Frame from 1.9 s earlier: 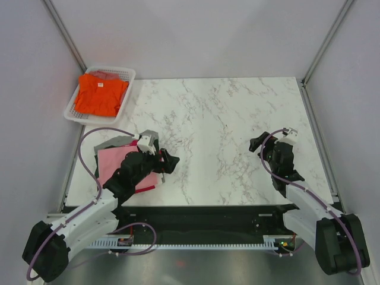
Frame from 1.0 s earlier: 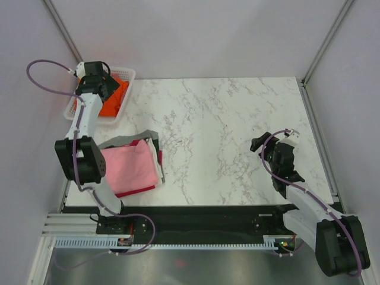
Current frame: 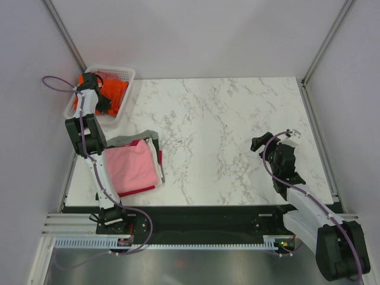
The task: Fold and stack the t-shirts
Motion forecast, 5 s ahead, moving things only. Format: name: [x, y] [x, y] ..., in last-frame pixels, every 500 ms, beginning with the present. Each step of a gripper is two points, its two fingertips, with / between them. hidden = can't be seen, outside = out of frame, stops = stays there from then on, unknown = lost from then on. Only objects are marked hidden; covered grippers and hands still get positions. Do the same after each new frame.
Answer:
orange t-shirt: [100, 95] [107, 81] [98, 81] [93, 83] [101, 91] [105, 95] [100, 86] [115, 53] [203, 87] [208, 123] [207, 128]
dusty rose t-shirt: [106, 90] [108, 98] [106, 102] [105, 106] stops
robot's left gripper: [109, 111]/[109, 111] [106, 81]/[106, 81] [102, 68]/[102, 68] [92, 84]/[92, 84] [111, 102]/[113, 100] [112, 101]/[114, 97] [104, 86]/[104, 86] [108, 37]/[108, 37] [214, 72]/[214, 72] [172, 134]/[190, 129] [176, 139]/[192, 138]
robot's right gripper: [253, 139]/[268, 147] [252, 139]/[267, 147] [252, 139]/[267, 147] [252, 140]/[267, 148] [252, 140]/[267, 147] [252, 139]/[267, 147] [252, 140]/[267, 147] [252, 140]/[267, 147] [265, 142]/[282, 152] [265, 142]/[281, 150] [252, 141]/[259, 144]

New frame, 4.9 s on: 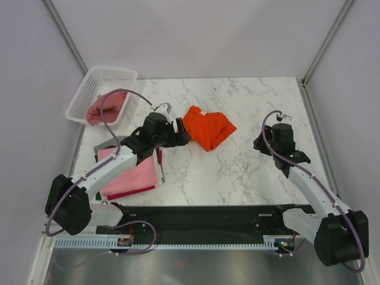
orange t-shirt: [207, 128] [207, 128] [207, 128] [213, 125] [241, 111] [228, 111] [224, 123] [230, 139] stops
robot's left gripper: [174, 138]/[190, 137] [183, 136]/[197, 137] [176, 135]/[191, 136] [172, 133]/[187, 134] [171, 133]/[187, 133] [170, 133]/[186, 133] [169, 134]/[185, 134] [176, 137]/[191, 138] [191, 143]/[203, 145] [195, 144]/[202, 146] [195, 146]/[195, 146]
robot's right gripper: [254, 142]/[262, 145] [238, 133]/[245, 135] [231, 126]/[238, 128] [234, 126]/[234, 126] [250, 61]/[250, 61] [229, 45]/[229, 45] [260, 106]/[279, 114] [244, 131]/[258, 134] [240, 143]/[250, 144] [246, 141]/[246, 141] [250, 139]/[250, 139]

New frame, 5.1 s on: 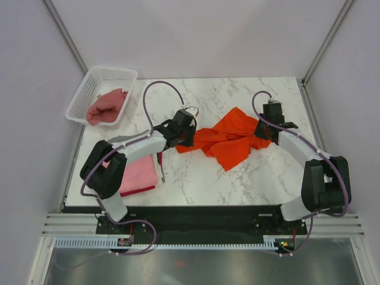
orange t-shirt: [229, 138] [226, 132] [175, 111] [162, 110] [183, 107] [235, 114] [220, 142] [219, 143] [218, 143] [230, 120] [237, 105]
robot's left gripper: [192, 142]/[192, 142] [174, 104]/[174, 104] [160, 56]/[160, 56] [175, 69]/[175, 69] [216, 61]/[216, 61] [195, 48]/[195, 48] [185, 101]/[185, 101] [179, 100]/[179, 100] [176, 103]/[176, 103] [175, 102]/[175, 102] [157, 81]/[157, 81]
robot's right gripper: [257, 134]/[257, 134] [276, 122]/[276, 122] [293, 118]/[297, 121] [271, 125]/[282, 132] [257, 123]/[269, 129] [270, 120]/[282, 127] [255, 135]/[267, 140] [244, 132]/[254, 137] [238, 122]/[246, 125] [248, 107]/[248, 107] [316, 74]/[316, 74]

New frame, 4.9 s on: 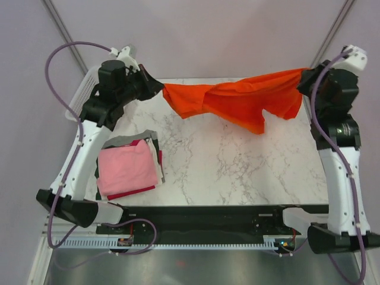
orange t-shirt: [237, 99] [232, 125] [221, 123] [216, 91] [235, 142] [225, 136] [221, 130] stops
robot's left gripper: [163, 85]/[163, 85] [150, 73]/[150, 73] [165, 58]/[165, 58] [127, 67]/[127, 67] [147, 63]/[147, 63] [179, 79]/[179, 79] [171, 66]/[184, 59] [150, 81]/[167, 73] [142, 127]/[163, 123] [141, 146]/[161, 140] [156, 168]/[173, 163]
robot's right gripper: [304, 71]/[304, 71] [335, 87]/[335, 87] [303, 79]/[303, 79] [344, 80]/[344, 80] [351, 82]/[351, 82] [287, 95]/[287, 95] [277, 65]/[291, 77] [279, 97]/[294, 110] [282, 124]/[297, 139] [281, 138]/[296, 152] [282, 151]/[294, 164]

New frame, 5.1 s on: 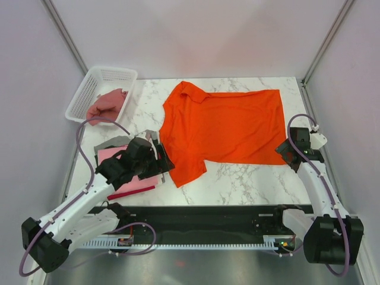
robot's left gripper: [156, 172]/[173, 166] [159, 170]/[176, 164] [166, 168]/[184, 165] [166, 167]/[183, 165] [166, 167]/[183, 165] [166, 168]/[183, 165] [171, 176]/[188, 174] [174, 185]/[189, 184] [171, 186]/[185, 186] [175, 185]/[179, 185] [180, 183]/[180, 183]
robot's right gripper: [282, 152]/[294, 165] [286, 156]/[291, 163] [284, 154]/[289, 161] [289, 152]/[295, 161] [285, 157]/[292, 165] [288, 159]/[288, 159] [287, 160]/[287, 160] [285, 159]/[285, 159] stops

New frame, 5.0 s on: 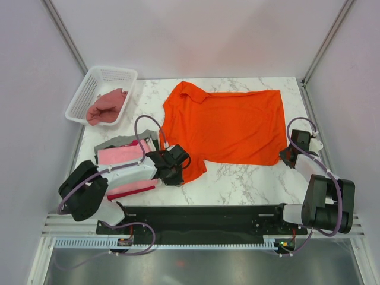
orange t-shirt: [221, 129] [222, 127] [222, 123] [222, 119] [222, 116] stops
robot's left gripper: [180, 184]/[180, 184] [185, 166]/[185, 166] [180, 144]/[180, 144] [181, 123]/[181, 123] [181, 111]/[181, 111] [179, 104]/[179, 104] [176, 101]/[176, 101] [173, 103]/[176, 102] [157, 102]/[173, 97] [158, 125]/[172, 118] [163, 132]/[176, 125]
robot's right gripper: [284, 158]/[284, 158] [285, 154]/[285, 154] [287, 142]/[287, 142] [286, 130]/[286, 130] [283, 123]/[283, 123] [285, 118]/[285, 118] [282, 121]/[282, 121] [281, 116]/[284, 121] [288, 114]/[295, 126] [281, 130]/[287, 140] [283, 136]/[283, 136]

